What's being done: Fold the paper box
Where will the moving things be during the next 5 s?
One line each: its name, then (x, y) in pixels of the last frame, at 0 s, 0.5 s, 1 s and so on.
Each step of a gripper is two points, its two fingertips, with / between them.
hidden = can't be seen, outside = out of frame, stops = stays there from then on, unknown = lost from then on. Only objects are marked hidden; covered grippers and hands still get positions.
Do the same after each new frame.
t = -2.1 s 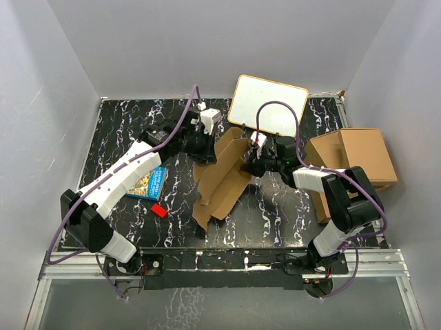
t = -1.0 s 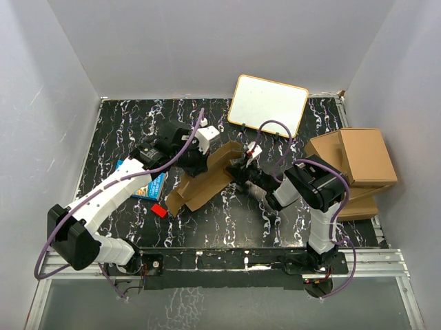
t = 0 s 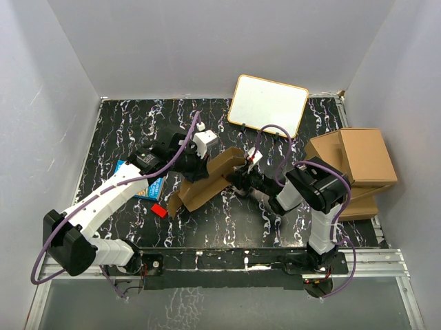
brown cardboard box blank: (207, 180) (208, 180) (208, 180) (209, 179) (212, 172) (221, 184) (228, 193) (228, 196) (228, 197) (228, 195) (229, 193)
robot's left gripper: (208, 175)/(209, 176) (209, 176)/(210, 177) (209, 176)/(210, 177) (207, 174)/(208, 174) (200, 159)/(201, 160) (185, 159)/(197, 160) (180, 186)/(190, 182) (192, 194)/(200, 185) (198, 201)/(206, 194) (202, 195)/(203, 194) (203, 191)/(204, 191)
robot's right gripper: (227, 175)/(231, 172) (228, 174)/(233, 170) (226, 174)/(232, 169) (228, 173)/(228, 172) (230, 159)/(231, 158) (246, 178)/(247, 176) (259, 186)/(260, 184) (259, 186)/(261, 184) (259, 186)/(260, 184) (257, 186)/(258, 184) (255, 186)/(257, 182)

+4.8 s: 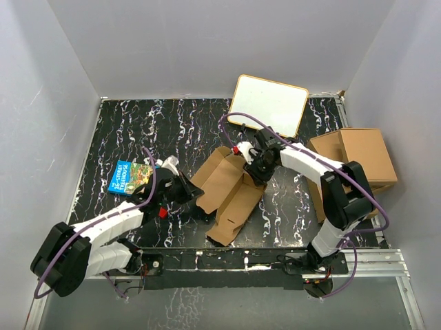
brown cardboard box blank: (228, 193) (230, 193) (231, 192) (231, 191) (230, 189) (230, 188) (230, 187) (229, 182) (227, 173) (225, 168) (223, 166)
robot's left gripper: (203, 192)/(204, 191) (204, 191)/(205, 191) (206, 188)/(207, 188) (206, 187)/(207, 186) (206, 186)/(207, 186) (206, 184)/(207, 184) (206, 183)/(207, 183) (206, 181)/(207, 181) (207, 164)/(208, 164) (200, 154)/(210, 159) (176, 169)/(190, 168)
robot's right gripper: (255, 185)/(258, 182) (254, 186)/(256, 182) (257, 182)/(258, 180) (256, 181)/(258, 178) (256, 181)/(256, 179) (254, 181)/(256, 177) (255, 179)/(257, 176) (254, 180)/(258, 174) (258, 171)/(266, 159) (250, 180)/(256, 161) (256, 179)/(263, 164)

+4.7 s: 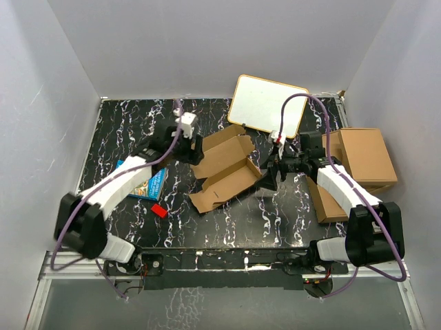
brown cardboard box blank: (225, 168) (221, 164) (218, 162) (218, 162) (220, 165) (222, 168) (223, 168) (224, 169) (227, 171) (229, 174) (229, 176)
robot's left gripper: (188, 151)/(204, 156) (177, 190)/(189, 186) (180, 196)/(191, 189) (180, 188)/(191, 181) (183, 186)/(194, 180) (188, 183)/(200, 178) (185, 176)/(201, 169) (189, 169)/(200, 162) (201, 160)/(202, 160) (206, 162)/(207, 162) (206, 165)/(207, 165)
robot's right gripper: (254, 183)/(260, 167) (256, 179)/(262, 165) (255, 163)/(263, 153) (242, 144)/(248, 138) (246, 153)/(251, 149) (253, 173)/(259, 169) (256, 180)/(261, 176) (256, 180)/(261, 176) (255, 180)/(260, 175) (256, 177)/(262, 173) (256, 181)/(262, 178)

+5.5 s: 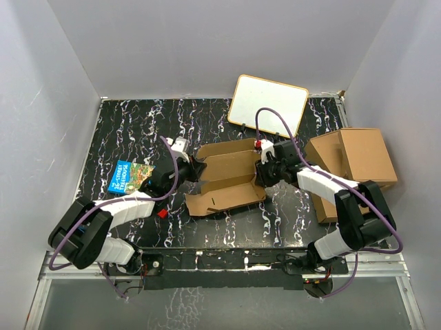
robot's left gripper: (205, 163)/(206, 163) (200, 165)/(205, 166) (192, 187)/(192, 187) (194, 196)/(204, 193) (196, 178)/(208, 171) (213, 177)/(215, 176) (215, 175)/(216, 175) (213, 171)/(214, 172) (214, 174)/(215, 174) stops
robot's right gripper: (256, 183)/(258, 182) (260, 177)/(261, 177) (261, 175)/(263, 174) (261, 174)/(262, 174) (259, 175)/(260, 174) (259, 176)/(260, 175) (258, 179)/(260, 177) (257, 185)/(261, 181) (254, 182)/(258, 177) stops

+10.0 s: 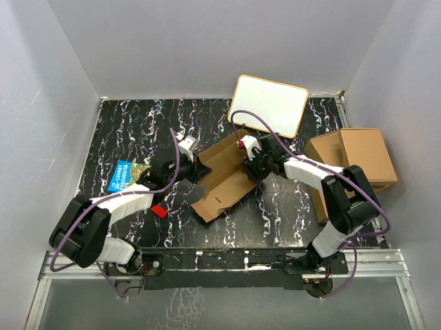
robot's left gripper: (211, 169)/(211, 169) (210, 169)/(211, 170) (203, 171)/(204, 172) (205, 175)/(206, 176) (213, 177)/(214, 178) (211, 177)/(212, 177) (213, 176)/(214, 176) (212, 166)/(213, 167) (217, 172)/(218, 173) (219, 174)/(219, 175) (215, 172)/(218, 176)
robot's right gripper: (249, 178)/(256, 171) (254, 175)/(260, 166) (269, 176)/(271, 175) (259, 181)/(261, 181) (253, 178)/(255, 177) (257, 181)/(261, 180) (257, 176)/(266, 165) (260, 162)/(266, 140) (262, 165)/(266, 143) (258, 166)/(259, 155) (258, 163)/(258, 162)

